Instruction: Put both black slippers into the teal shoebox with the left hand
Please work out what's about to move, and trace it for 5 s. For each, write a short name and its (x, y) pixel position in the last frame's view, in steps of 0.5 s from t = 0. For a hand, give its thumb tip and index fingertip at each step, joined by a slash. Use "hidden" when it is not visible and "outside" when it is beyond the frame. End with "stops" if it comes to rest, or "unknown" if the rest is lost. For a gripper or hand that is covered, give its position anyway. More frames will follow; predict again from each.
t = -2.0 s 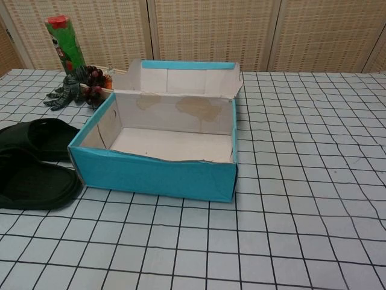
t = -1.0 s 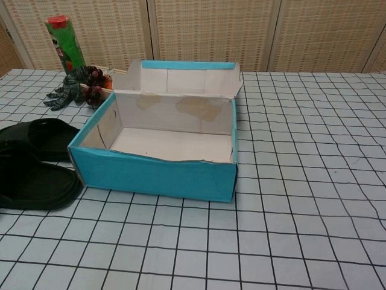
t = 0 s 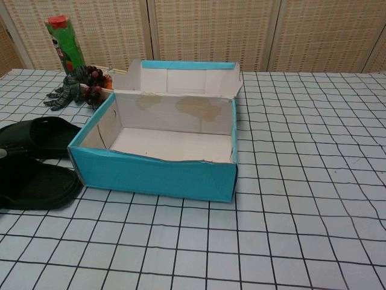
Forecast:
black slipper: (21, 180) (20, 175) (15, 167) (24, 118) (53, 65) (144, 81) (162, 105) (169, 111) (161, 122) (159, 133) (157, 134)
teal shoebox: (162, 135) (162, 135) (162, 135) (162, 135) (162, 135) (162, 135) (163, 135) (169, 135) (165, 135) (158, 136) (153, 137)
left robot hand: (12, 201)/(30, 155) (12, 195)/(24, 154) (5, 187)/(12, 151) (15, 132)/(30, 99) (55, 75)/(68, 43) (147, 89)/(153, 63) (175, 112)/(174, 94) (184, 119)/(183, 100) (177, 129)/(175, 108) (177, 140)/(176, 117) (167, 141)/(186, 100)

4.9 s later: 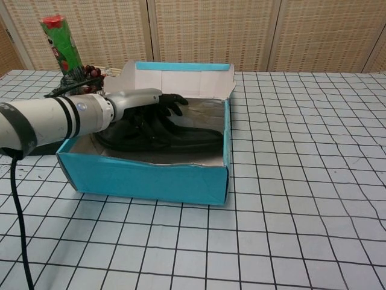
black slipper: (48, 136) (48, 136) (48, 136) (48, 136) (48, 136) (48, 136) (48, 135) (45, 137) (34, 99) (36, 83) (87, 71)
left robot hand: (169, 144)/(188, 103) (161, 126)/(182, 90) (148, 101)/(169, 62) (48, 93)/(72, 55) (0, 129)/(39, 93) (0, 158)/(33, 114) (27, 158)/(43, 117) (18, 153)/(41, 119) (3, 115)/(23, 79) (1, 100)/(24, 64) (45, 87)/(71, 46)

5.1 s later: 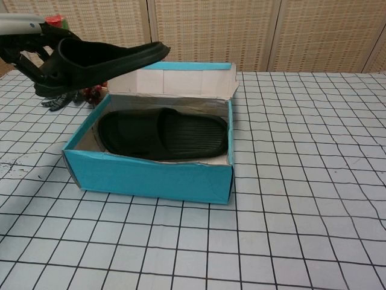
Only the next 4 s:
black slipper: (162, 134) (162, 134) (162, 134) (160, 133) (157, 132) (151, 131) (153, 127) (163, 125) (167, 125)
black slipper: (100, 68) (132, 86) (145, 114) (143, 139) (141, 146) (130, 151) (132, 148) (143, 144) (147, 144)
teal shoebox: (157, 137) (157, 137) (156, 137) (153, 138) (150, 137) (144, 136) (147, 131) (156, 129) (160, 129)
left robot hand: (55, 85)/(83, 42) (83, 97)/(116, 56) (96, 122)/(132, 84) (98, 143)/(132, 107) (103, 150)/(131, 116) (102, 157)/(126, 124) (111, 149)/(134, 119) (116, 124)/(141, 91) outside

